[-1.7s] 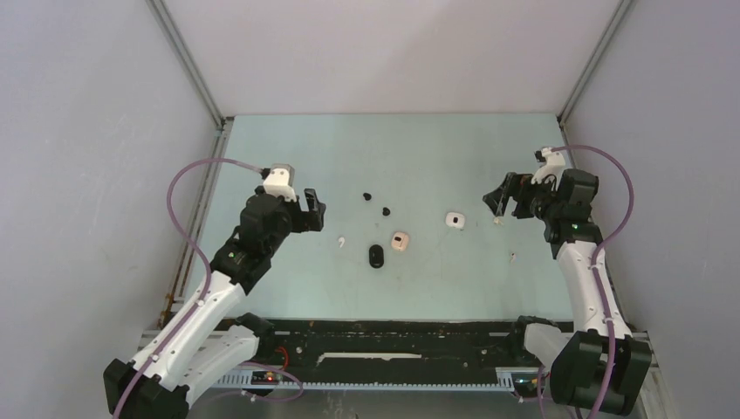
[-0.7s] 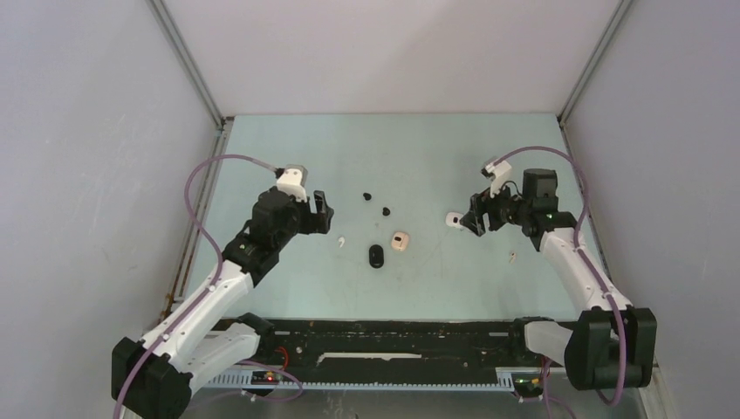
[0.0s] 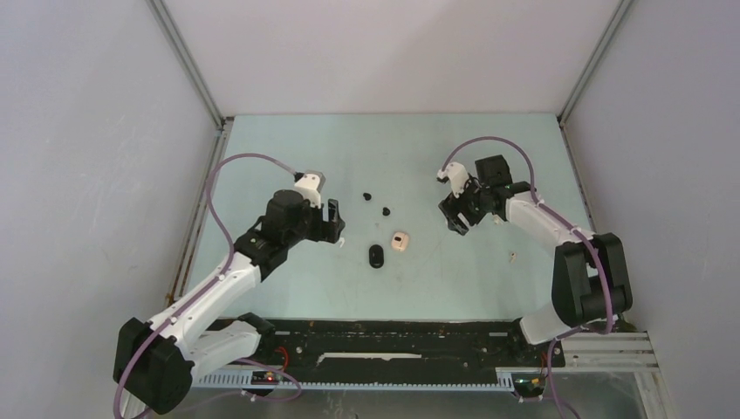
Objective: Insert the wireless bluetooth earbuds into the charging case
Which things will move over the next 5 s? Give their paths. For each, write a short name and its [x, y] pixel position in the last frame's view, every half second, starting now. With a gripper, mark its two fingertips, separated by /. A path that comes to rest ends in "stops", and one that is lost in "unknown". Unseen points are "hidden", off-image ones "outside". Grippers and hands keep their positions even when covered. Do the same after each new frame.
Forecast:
white charging case: [454, 220] hidden hidden hidden [431, 228] [428, 237] [427, 240] [427, 240] [422, 252] [413, 268] [409, 275]
robot's left gripper: [318, 218]/[343, 224] [322, 219]/[347, 226] [324, 219]/[348, 227] [330, 221]/[353, 227] [386, 214]/[403, 217] [412, 227]/[426, 228] [420, 238]/[429, 238] [427, 241]/[430, 241] [414, 258]/[417, 260] [405, 273]/[406, 278] [407, 276]/[407, 282]
robot's right gripper: [450, 226]/[465, 208] [453, 229]/[463, 214] [451, 233]/[459, 219] [447, 227]/[454, 216] [433, 237]/[437, 223] [430, 247]/[432, 231] [430, 247]/[432, 232] [430, 248]/[433, 233] [436, 252]/[443, 220] [428, 279]/[426, 259] [424, 287]/[420, 268]

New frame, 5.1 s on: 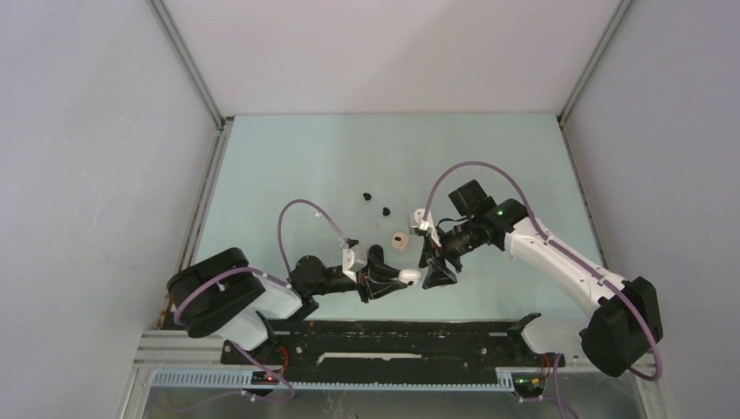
white charging case: [409, 275] [409, 270] [408, 266] [408, 265] [408, 266] [408, 266] [404, 265] [400, 263] [396, 262] [392, 261] [387, 259]
robot's left gripper: [407, 277]/[407, 283] [409, 275]/[410, 281] [410, 259]/[415, 275] [412, 267]/[414, 275] [412, 268]/[415, 277] [413, 270]/[414, 275] [414, 272]/[415, 277] [414, 273]/[415, 278] [402, 263]/[403, 269] [331, 235]/[335, 237] [316, 245]/[320, 246]
robot's right gripper: [423, 286]/[419, 267] [418, 283]/[416, 271] [414, 268]/[413, 263] [415, 268]/[415, 262] [415, 269]/[415, 263] [415, 270]/[414, 264] [415, 270]/[414, 257] [417, 256]/[417, 244] [434, 227]/[437, 218] [395, 221]/[400, 214] [347, 208]/[352, 201]

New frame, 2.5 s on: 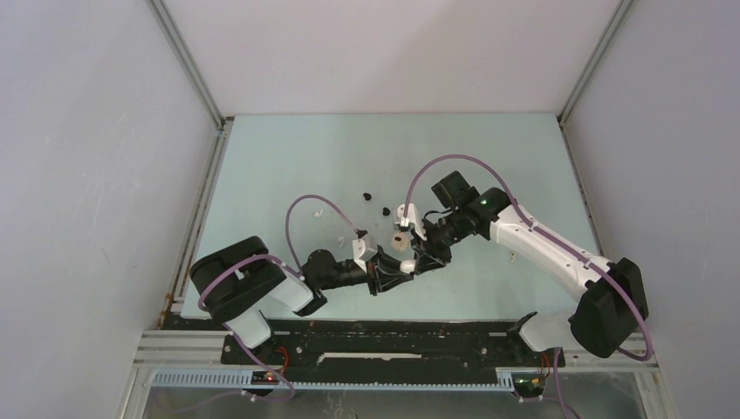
white charging case: [408, 266] [404, 265] [400, 263] [396, 262] [391, 261] [387, 259] [383, 258] [379, 256] [375, 255] [370, 254] [366, 252]
robot's left gripper: [413, 270]/[414, 275] [414, 271]/[415, 277] [414, 273]/[415, 278] [398, 261]/[400, 266] [329, 236]/[333, 238] [314, 244]/[319, 245] stops
robot's right gripper: [415, 270]/[414, 264] [415, 269]/[414, 257] [417, 255]/[418, 243] [433, 226]/[437, 216] [391, 221]/[395, 214] [345, 208]/[350, 201] [328, 202]/[333, 195] [322, 201]/[327, 192] [309, 210]/[311, 199] [316, 215]/[317, 209] [323, 214]/[324, 211]

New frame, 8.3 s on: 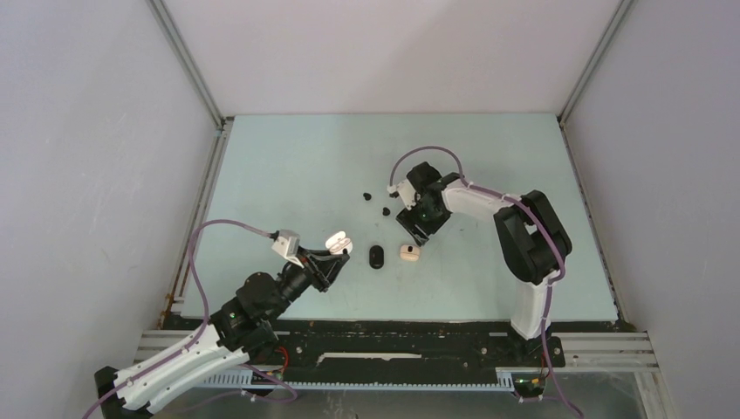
white charging case: [339, 243] [339, 243] [340, 244] [341, 244] [341, 244] [343, 245] [360, 242] [378, 233] [386, 232] [387, 237] [386, 243]
white earbud: hidden [419, 241] [419, 241] [419, 241] [419, 241] [422, 233] [432, 207] [435, 195] [409, 211] [396, 226] [390, 236]
robot's left gripper: [344, 252]/[348, 254] [345, 253]/[349, 255] [345, 253]/[349, 255] [346, 253]/[350, 256] [345, 253]/[350, 255] [347, 253]/[351, 256] [362, 249]/[367, 251] [382, 241]/[386, 245] [391, 241]/[395, 245] [390, 244]/[393, 249] [390, 249]/[394, 254]
robot's right gripper: [420, 244]/[433, 230] [442, 243]/[455, 232] [426, 234]/[432, 228] [419, 242]/[428, 237] [421, 240]/[425, 237] [427, 234]/[430, 232] [446, 195]/[448, 192] [441, 193]/[442, 188] [409, 205]/[409, 200] [393, 233]/[392, 230] [390, 238]/[389, 236]

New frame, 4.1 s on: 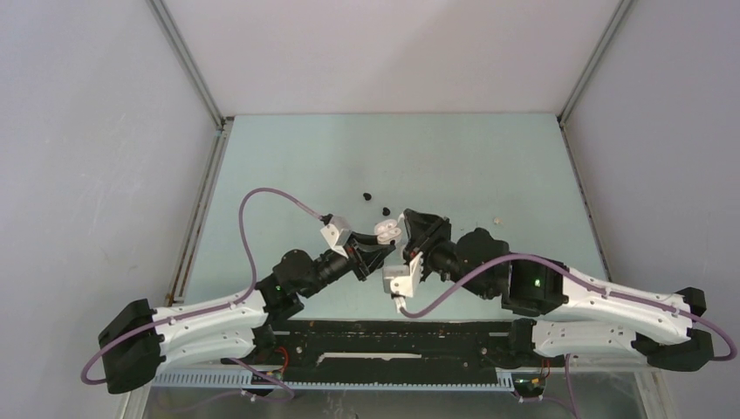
white charging case: [387, 231] [387, 239] [386, 243] [387, 244] [388, 244] [389, 246] [390, 248] [390, 250] [390, 251] [386, 247] [361, 237]
white earbud: [401, 218] [394, 229] [390, 236] [389, 239] [388, 242] [388, 245] [388, 247] [389, 249] [391, 252] [387, 250] [363, 240]
robot's left gripper: [390, 240]/[394, 245] [390, 247]/[393, 253] [391, 249]/[394, 255] [391, 250]/[394, 255] [391, 251]/[395, 257] [392, 253]/[396, 259] [392, 255]/[396, 261] [392, 258]/[396, 264] [392, 258]/[396, 264] [390, 255]/[394, 261] [367, 245]/[372, 249]
robot's right gripper: [405, 216]/[404, 212] [391, 233]/[391, 230] [390, 239]/[389, 237] [390, 244]/[389, 242] [390, 246]/[389, 245] [390, 250]/[388, 248] [389, 252]/[387, 250] [392, 256]/[388, 252] [403, 258]/[395, 247] [446, 203]/[449, 183] [447, 199]/[455, 185]

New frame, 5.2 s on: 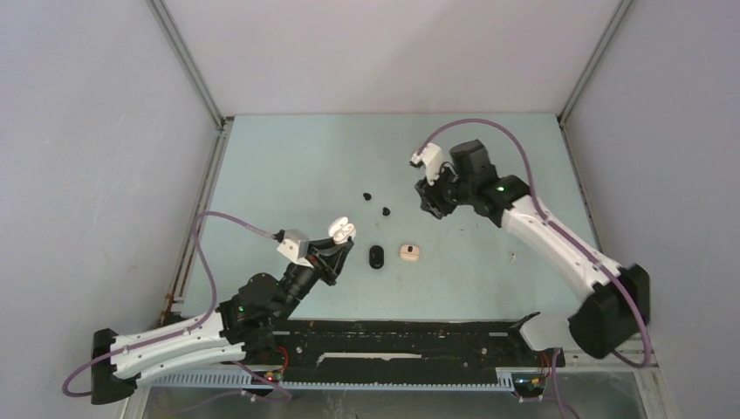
white charging case: [342, 230] [306, 227] [303, 228] [305, 228] [307, 229] [311, 229] [312, 229] [320, 229] [363, 237] [387, 241] [394, 243]
white earbud: [345, 233] [308, 229] [305, 230] [307, 230] [310, 231] [313, 231] [314, 231] [323, 231] [365, 239] [390, 243] [397, 245]
white earbud: hidden [341, 241] [341, 241] [341, 241] [341, 241] hidden hidden hidden hidden hidden [413, 229]
robot's left gripper: [346, 237]/[352, 240] [312, 234]/[317, 234] [309, 235]/[315, 235] [311, 235]/[317, 236] [313, 236]/[319, 237] [317, 236]/[322, 237] [317, 236]/[323, 237] [324, 236]/[329, 237] [365, 244]/[370, 247] [391, 249]/[394, 254] [396, 249]/[398, 254]
robot's right gripper: [421, 207]/[428, 198] [349, 214]/[357, 205] [334, 227]/[341, 220] [337, 237]/[343, 229] [335, 240]/[340, 233] [340, 242]/[345, 236] [341, 240]/[344, 237] [365, 211]/[367, 208] [423, 176]/[426, 172] [438, 173]/[440, 169] [409, 231]/[409, 227]

